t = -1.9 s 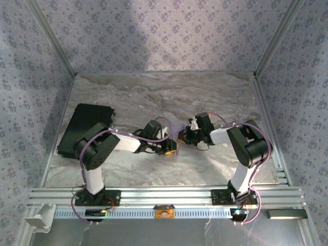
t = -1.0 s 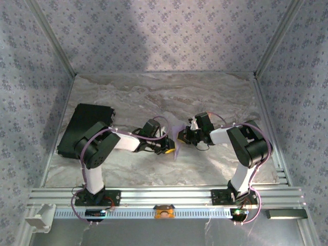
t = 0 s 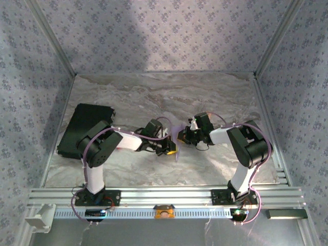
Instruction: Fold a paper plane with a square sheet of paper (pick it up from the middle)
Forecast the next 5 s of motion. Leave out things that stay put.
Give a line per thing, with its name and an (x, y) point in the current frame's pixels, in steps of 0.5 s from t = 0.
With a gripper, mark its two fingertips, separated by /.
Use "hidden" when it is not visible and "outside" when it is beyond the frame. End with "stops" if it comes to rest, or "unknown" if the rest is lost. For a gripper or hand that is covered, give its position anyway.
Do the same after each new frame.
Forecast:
robot's left gripper: (177, 151)/(177, 151) (177, 152)/(178, 152) (176, 155)/(179, 154) (168, 147)/(171, 146) (171, 149)/(173, 148) (174, 153)/(175, 152) (174, 155)/(174, 155) (175, 155)/(175, 155) (172, 149)/(174, 148) (175, 144)/(175, 143) (176, 147)/(176, 147)

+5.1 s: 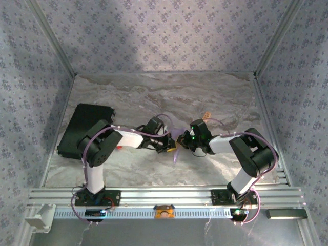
robot's left gripper: (176, 148)/(176, 148) (176, 149)/(176, 149) (175, 151)/(175, 151) (175, 151)/(175, 151) (175, 151)/(175, 151) (175, 151)/(175, 151) (175, 151)/(175, 151) (175, 151)/(175, 151) (171, 152)/(174, 152) (168, 154)/(173, 157) (168, 154)/(173, 157)
robot's right gripper: (177, 141)/(177, 141) (183, 139)/(183, 140) (179, 139)/(180, 139) (179, 142)/(179, 142) (182, 138)/(182, 138) (188, 131)/(189, 131) (185, 127)/(185, 127) (178, 144)/(178, 144) stops

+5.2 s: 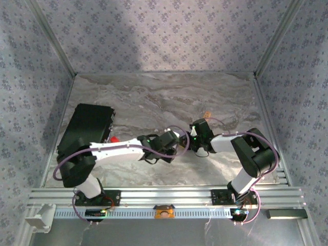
robot's left gripper: (168, 151)/(172, 154) (167, 152)/(171, 151) (170, 155)/(172, 154) (167, 156)/(170, 155) (170, 155)/(171, 155) (170, 157)/(170, 157) (170, 158)/(170, 158) (170, 159)/(170, 159) (170, 161)/(170, 161) (170, 164)/(170, 164) (169, 164)/(170, 164)

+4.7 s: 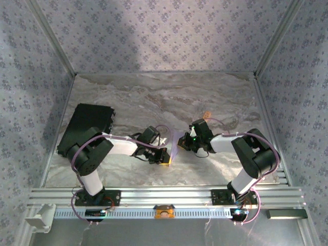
robot's left gripper: (170, 164)/(170, 164) (168, 166)/(170, 166) (166, 158)/(167, 158) (175, 153)/(176, 153) (174, 156)/(175, 156) (174, 163)/(174, 162) (172, 166)/(172, 166) (169, 164)/(169, 164) (176, 149)/(176, 149) (179, 153)/(179, 153) (178, 156)/(178, 156)

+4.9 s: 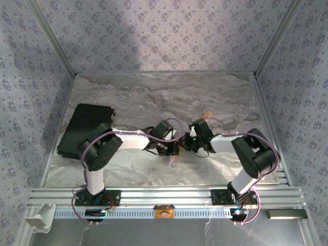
robot's left gripper: (178, 155)/(178, 155) (176, 156)/(176, 156) (175, 151)/(175, 151) (175, 154)/(175, 154) (175, 154)/(175, 154) (176, 153)/(176, 153) (171, 143)/(174, 142) (168, 151)/(172, 150) (171, 154)/(174, 153) (173, 155)/(175, 154) (176, 156)/(178, 156)
robot's right gripper: (178, 144)/(179, 145) (179, 144)/(179, 144) (179, 144)/(179, 144) (181, 142)/(182, 142) (181, 140)/(182, 140) (192, 130)/(194, 131) (188, 144)/(191, 146) (182, 150)/(185, 151) (181, 151)/(183, 152) stops

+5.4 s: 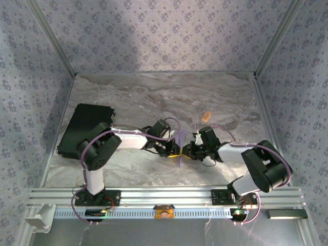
folded purple paper: (180, 145) (179, 144) (173, 137) (172, 139) (171, 142) stops
robot's left gripper: (178, 155)/(180, 155) (177, 155)/(178, 155) (168, 146)/(169, 146) (164, 149)/(165, 149) (163, 150)/(165, 150) (161, 150)/(167, 150) (162, 148)/(169, 148) (164, 148)/(169, 148) (165, 150)/(167, 150) stops
robot's right gripper: (181, 153)/(183, 154) (183, 152)/(184, 153) (186, 152)/(188, 153) (180, 145)/(183, 147) (173, 141)/(174, 142) (174, 142)/(175, 142) stops

